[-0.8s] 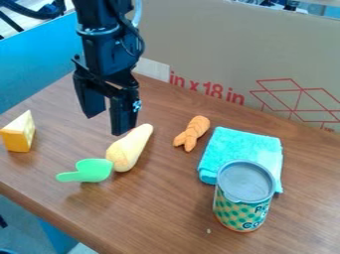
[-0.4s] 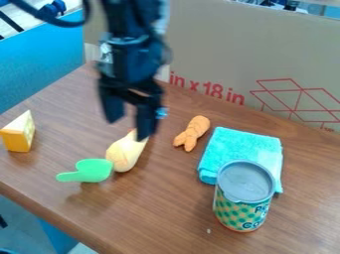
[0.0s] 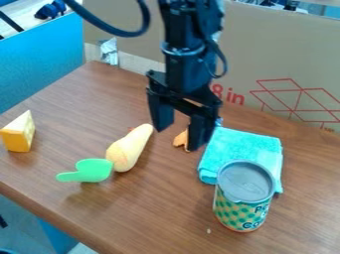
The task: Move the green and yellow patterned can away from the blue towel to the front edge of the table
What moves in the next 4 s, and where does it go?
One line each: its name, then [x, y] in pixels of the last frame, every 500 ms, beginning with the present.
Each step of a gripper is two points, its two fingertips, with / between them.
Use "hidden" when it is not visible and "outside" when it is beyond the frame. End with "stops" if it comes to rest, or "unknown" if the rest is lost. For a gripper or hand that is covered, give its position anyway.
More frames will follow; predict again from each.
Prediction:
green and yellow patterned can: [244, 196] [244, 196] [244, 196] [244, 196] [237, 212] [218, 237] [203, 252] stops
black robot gripper: [165, 127]/[197, 147] [192, 131]/[226, 151] [211, 152]/[245, 175] [219, 165]/[252, 189] [210, 183]/[244, 210] [187, 211]/[223, 237] [170, 218]/[206, 243] [168, 185]/[202, 210] [155, 157]/[189, 180]

